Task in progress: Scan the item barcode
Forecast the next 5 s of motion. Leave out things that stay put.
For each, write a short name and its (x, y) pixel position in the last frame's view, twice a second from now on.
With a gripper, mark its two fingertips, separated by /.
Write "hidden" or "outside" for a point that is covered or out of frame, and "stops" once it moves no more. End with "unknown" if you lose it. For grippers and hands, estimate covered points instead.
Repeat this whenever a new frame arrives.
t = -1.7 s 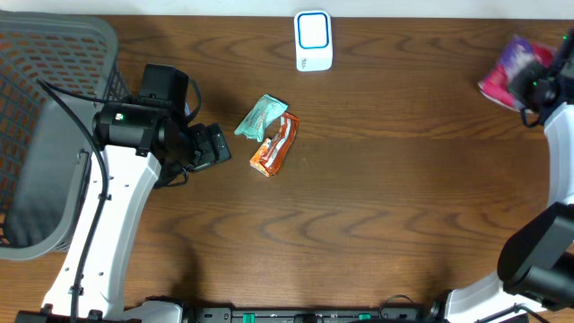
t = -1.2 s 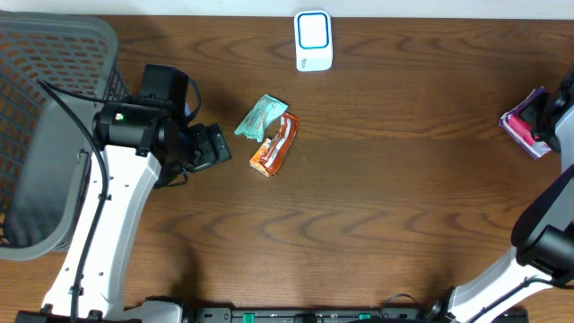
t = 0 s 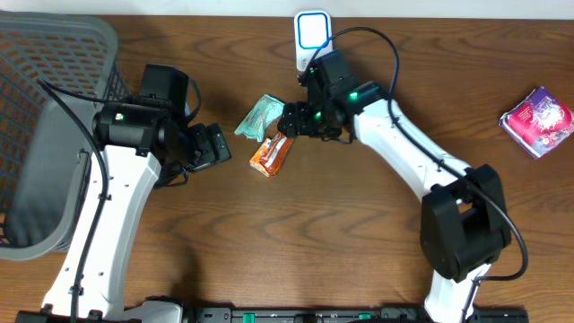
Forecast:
red snack bar: (282, 143) (282, 143) (289, 145) (304, 149) (306, 150) (306, 150) (309, 149) (338, 144) (353, 153) (350, 153) (347, 153)
robot's right gripper: (278, 128)/(306, 128) (273, 125)/(303, 122) (259, 141)/(283, 137) (306, 151)/(329, 146) (296, 150)/(315, 141) (302, 170)/(318, 161) (300, 156)/(300, 156) (342, 158)/(344, 160) (366, 137)/(390, 146) (344, 137)/(374, 141) (346, 157)/(355, 159)

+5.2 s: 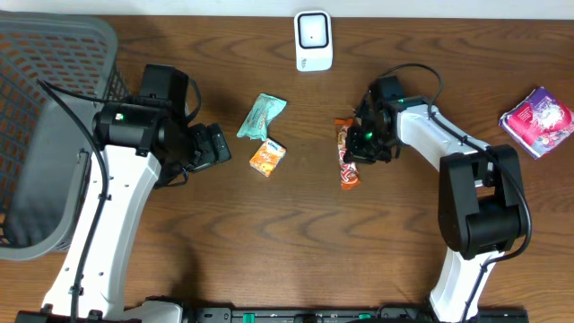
red snack bar: (346, 153) (320, 103) (305, 43) (337, 34) (436, 64) (493, 87) stops
robot's right gripper: (345, 159)/(345, 159) (305, 88)/(305, 88) (295, 34)/(295, 34) (320, 26)/(320, 26) (450, 48)/(450, 48) (492, 75)/(507, 84) (380, 85)/(407, 94) (276, 118)/(310, 109) (255, 131)/(292, 117) (262, 131)/(291, 122) (242, 113)/(270, 114)

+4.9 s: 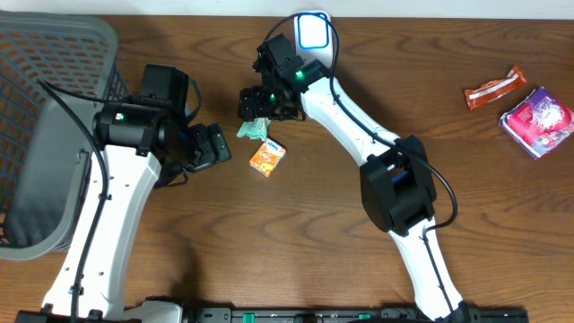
teal packet: (261, 117) (260, 118) (265, 119) (251, 109) (260, 89) (281, 64) (281, 64) (281, 64) (281, 63) (276, 72) (262, 113)
robot's right gripper: (240, 114)/(268, 113) (255, 120)/(278, 122) (265, 125)/(265, 125) (254, 115)/(254, 115) (259, 72)/(259, 72) (312, 6)/(313, 6) (269, 47)/(291, 46) (272, 78)/(300, 70) (264, 59)/(288, 48) (267, 86)/(285, 74) (248, 126)/(270, 109)

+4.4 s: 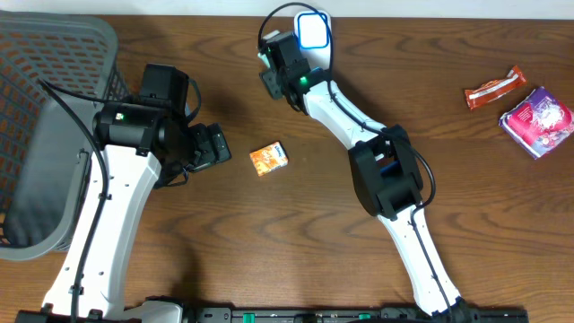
teal packet: (280, 62) (262, 112) (263, 114) (260, 116) (256, 120) (254, 119) (254, 116) (273, 53) (319, 19) (369, 34) (491, 66)
robot's right gripper: (268, 77)/(287, 66) (253, 124)/(271, 111) (257, 97)/(279, 86) (259, 116)/(277, 111) (257, 108)/(280, 106) (236, 122)/(260, 118) (251, 120)/(251, 120) (272, 36)/(272, 36) (315, 15)/(315, 15) (379, 29)/(379, 30) (508, 61)/(510, 62)

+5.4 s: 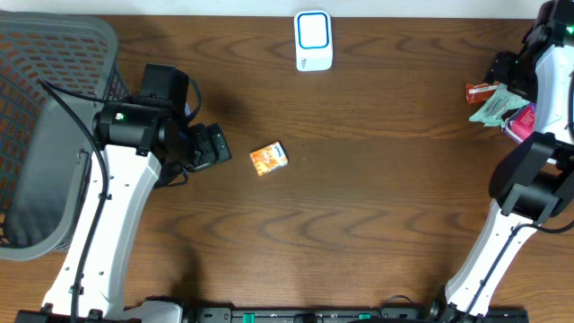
robot's right gripper: (492, 79)/(524, 91) (421, 34)/(455, 46) (279, 109)/(314, 95) (251, 142)/(279, 120) (254, 155)/(270, 137) (267, 179)/(285, 164) (268, 157)/(286, 145) (272, 166)/(272, 166) (285, 102)/(285, 102) (322, 15)/(322, 15) (330, 13)/(330, 13)

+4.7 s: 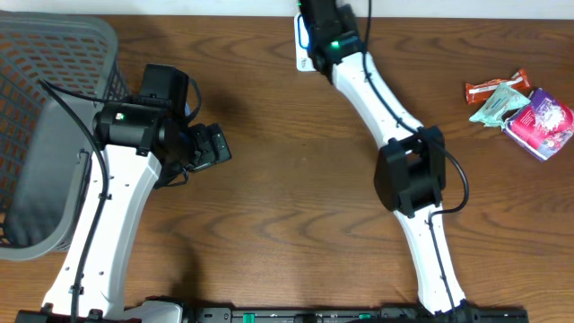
robot's right gripper: (340, 16)/(340, 16) (321, 15)/(321, 15) (392, 29)/(392, 29) (505, 68)/(514, 68) (481, 80)/(523, 90) (496, 55)/(554, 72) (436, 132)/(495, 136) (439, 214)/(500, 211) (448, 239)/(510, 235) (439, 249)/(497, 244) (436, 253)/(493, 248)

